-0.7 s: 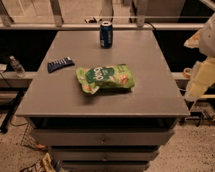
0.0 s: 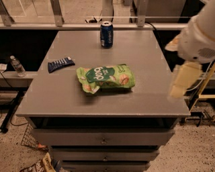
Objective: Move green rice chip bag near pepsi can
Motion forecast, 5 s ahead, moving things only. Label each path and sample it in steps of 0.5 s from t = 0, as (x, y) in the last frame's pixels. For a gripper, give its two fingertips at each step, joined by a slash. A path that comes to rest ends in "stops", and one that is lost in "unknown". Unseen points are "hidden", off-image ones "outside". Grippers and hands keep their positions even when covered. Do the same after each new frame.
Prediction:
green rice chip bag: (105, 78) (105, 78) (105, 78) (105, 78) (106, 78) (112, 73) (128, 63) (127, 63) (131, 58) (136, 52) (139, 49)
robot gripper: (173, 99)/(166, 48) (148, 99)/(144, 53) (124, 99)/(123, 57) (115, 95)/(116, 59) (112, 86)/(113, 65) (115, 74)/(116, 65) (128, 62)/(129, 57) (127, 62)/(129, 57) (131, 57)/(132, 52) (135, 52)/(136, 47) (138, 49)/(139, 44)

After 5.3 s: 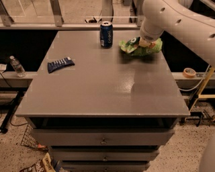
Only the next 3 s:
green rice chip bag: (141, 47) (139, 45) (136, 44) stops
robot gripper: (140, 47)/(140, 43) (138, 46)/(139, 42) (135, 44)/(136, 40) (135, 44)/(136, 40) (135, 44)/(136, 41) (136, 50)/(138, 35) (140, 53)/(142, 33)

